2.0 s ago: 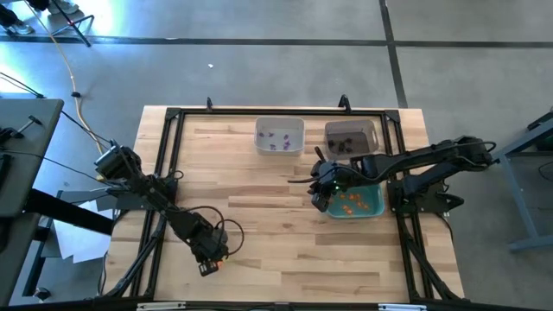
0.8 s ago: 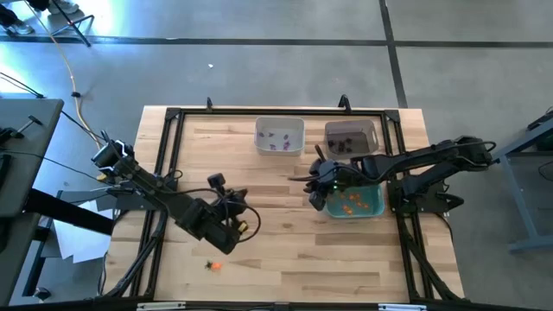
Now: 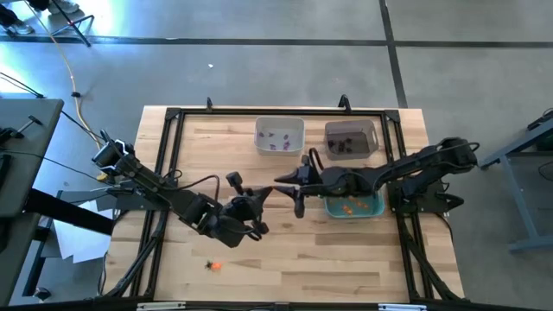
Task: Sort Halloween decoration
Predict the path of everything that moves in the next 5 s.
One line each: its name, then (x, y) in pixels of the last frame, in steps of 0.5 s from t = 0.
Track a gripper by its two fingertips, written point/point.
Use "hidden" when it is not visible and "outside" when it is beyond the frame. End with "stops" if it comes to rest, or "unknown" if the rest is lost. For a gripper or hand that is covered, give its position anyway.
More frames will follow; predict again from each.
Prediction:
small orange decoration: (273, 187) (275, 185) (278, 189) (278, 190) hidden hidden hidden hidden (348, 209) hidden (348, 210)
robot's left gripper: (272, 187)/(272, 187) (274, 184)/(274, 184) (278, 188)/(278, 188) (278, 188)/(278, 188) (277, 186)/(279, 190) (268, 178)/(272, 184) (263, 173)/(267, 179) (257, 173)/(261, 179) (255, 175)/(259, 181) (254, 176)/(258, 182) (234, 213)/(236, 220)
robot's right gripper: (273, 187)/(274, 181) (273, 195)/(274, 189) (273, 194)/(274, 188) (273, 191)/(273, 191) (273, 191)/(273, 191) (318, 168)/(318, 168) (357, 171)/(357, 171) (354, 195)/(354, 195) (348, 200)/(350, 198) (342, 200)/(348, 195) (310, 189)/(313, 182)

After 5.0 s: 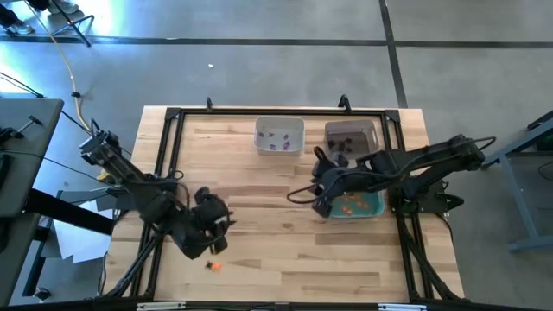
black toy spider: (208, 265) (208, 265) hidden hidden hidden hidden hidden hidden (257, 232) (265, 222) (273, 232)
orange toy pumpkin: (217, 266) (217, 266) hidden hidden (230, 263) (232, 263) (232, 263) hidden hidden hidden hidden
robot's left gripper: (234, 213)/(236, 220) (202, 239)/(205, 244) (208, 256)/(210, 262) (209, 265)/(211, 271) (208, 261)/(210, 267) (204, 249)/(206, 253) (207, 257)/(207, 257) (228, 262)/(228, 262) (252, 238)/(252, 238) (261, 225)/(261, 225) (268, 235)/(268, 235)
robot's right gripper: (310, 189)/(313, 182) (310, 197)/(313, 189) (311, 198)/(315, 192) (313, 208)/(316, 201) (313, 209)/(316, 203) (313, 208)/(316, 201) (313, 208)/(316, 201) (314, 207)/(318, 200) (301, 214)/(304, 207) (276, 234)/(276, 225) (273, 237)/(272, 227)

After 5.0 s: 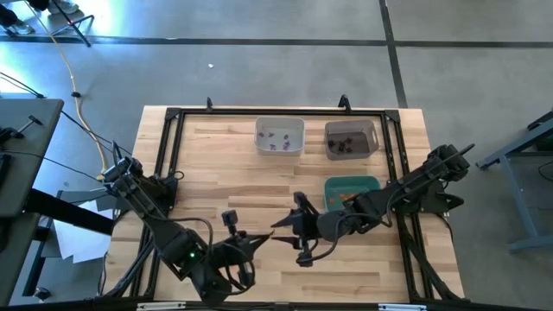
black toy spider: (273, 232) (272, 233) (271, 232) (270, 230) hidden hidden hidden hidden hidden hidden (341, 146)
robot's left gripper: (268, 235)/(268, 235) (269, 234)/(269, 234) (268, 233)/(269, 234) (266, 233)/(268, 242) (251, 215)/(253, 224) (240, 197)/(244, 204) (241, 194)/(245, 201) (237, 195)/(241, 202) (207, 231)/(211, 238) (215, 267)/(217, 274) (213, 266)/(217, 272)
robot's right gripper: (273, 237)/(272, 227) (272, 238)/(272, 232) (272, 235)/(272, 235) (299, 197)/(299, 197) (348, 144)/(348, 144) (347, 144)/(347, 144) (349, 146)/(349, 146) (342, 152)/(347, 150) (315, 177)/(317, 173) (317, 216)/(319, 211) (316, 230)/(317, 225)

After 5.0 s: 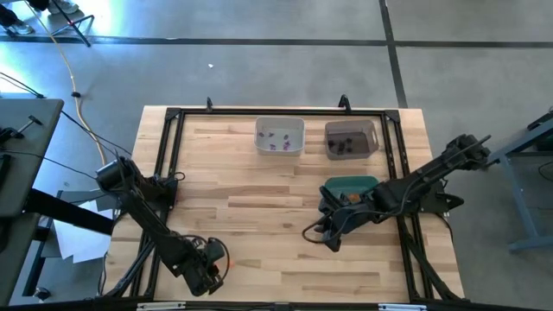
orange toy pumpkin: (231, 263) (231, 263) (231, 263) (244, 251) (258, 239) (271, 227) (276, 230) (276, 231) (276, 232) hidden hidden
robot's left gripper: (213, 266)/(217, 272) (213, 265)/(216, 270) (216, 268)/(216, 268) (232, 262)/(232, 262) (264, 237)/(264, 237) (270, 227)/(270, 227) (274, 231)/(274, 231) (274, 233)/(274, 233) (274, 233)/(274, 233) (257, 247)/(258, 252) (255, 247)/(256, 252)
robot's right gripper: (316, 230)/(317, 225) (315, 231)/(317, 225) (315, 230)/(317, 224) (309, 223)/(311, 218) (281, 238)/(282, 232) (278, 241)/(278, 234) (276, 235)/(276, 228) (275, 234)/(275, 228) (275, 231)/(275, 231) (307, 208)/(307, 208) (354, 195)/(354, 195)

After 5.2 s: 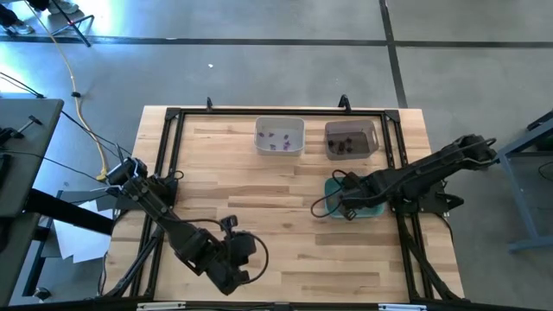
robot's left gripper: (253, 243)/(254, 249) (249, 240)/(250, 245) (222, 247)/(224, 251) (226, 264)/(227, 269) (233, 264)/(234, 269) (234, 259)/(235, 263) (237, 263)/(237, 263) (252, 268)/(252, 268) (226, 285)/(226, 287) (224, 275)/(224, 284) (224, 274)/(225, 284)
robot's right gripper: (354, 199)/(354, 199) (347, 204)/(351, 199) (306, 231)/(307, 226) (305, 251)/(307, 246) (306, 256)/(308, 250) (306, 256)/(307, 250) (306, 256)/(307, 250) (303, 252)/(305, 246) (305, 255)/(307, 249) stops

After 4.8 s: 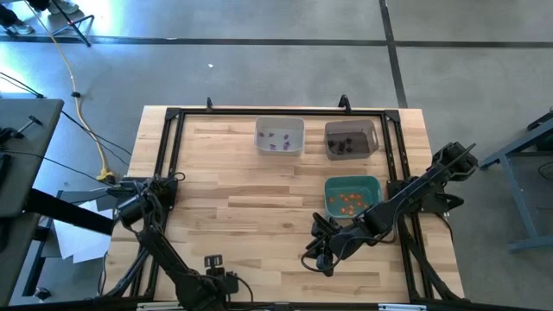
robot's left gripper: (224, 273)/(225, 283) (225, 275)/(226, 285) (222, 268)/(223, 277) (222, 267)/(223, 276) (226, 265)/(226, 274) (227, 266)/(226, 275) (237, 273)/(234, 283) (238, 275)/(236, 285) (240, 277)/(237, 286) (240, 276)/(238, 285) (235, 281)/(234, 281)

